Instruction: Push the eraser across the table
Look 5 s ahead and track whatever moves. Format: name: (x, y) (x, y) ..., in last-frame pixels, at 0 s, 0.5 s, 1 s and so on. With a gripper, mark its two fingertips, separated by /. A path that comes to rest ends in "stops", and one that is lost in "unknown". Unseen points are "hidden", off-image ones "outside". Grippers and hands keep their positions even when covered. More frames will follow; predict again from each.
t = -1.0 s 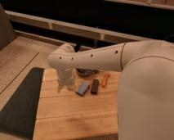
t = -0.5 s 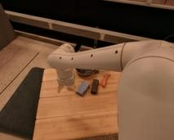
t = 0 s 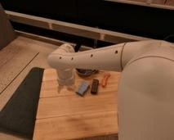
robot's right gripper: (61, 93)/(78, 91) (61, 93)/(78, 91) (61, 93)/(78, 91) (64, 90)/(80, 88) (81, 81)/(97, 80) (86, 81)/(90, 81) (89, 79)/(90, 79) (87, 75)/(88, 75) (86, 76)/(87, 76) (100, 76)/(101, 76) (101, 76)/(102, 76)

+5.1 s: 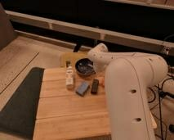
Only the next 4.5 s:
robot's right gripper: (100, 76)/(101, 76) (94, 77)/(95, 77) (90, 79)/(91, 78) (87, 83)/(88, 82) (89, 87)/(90, 87) (96, 89)/(97, 88) (100, 84)/(101, 84) (99, 84)/(100, 84) (97, 82)/(98, 82) (95, 84)/(96, 84)

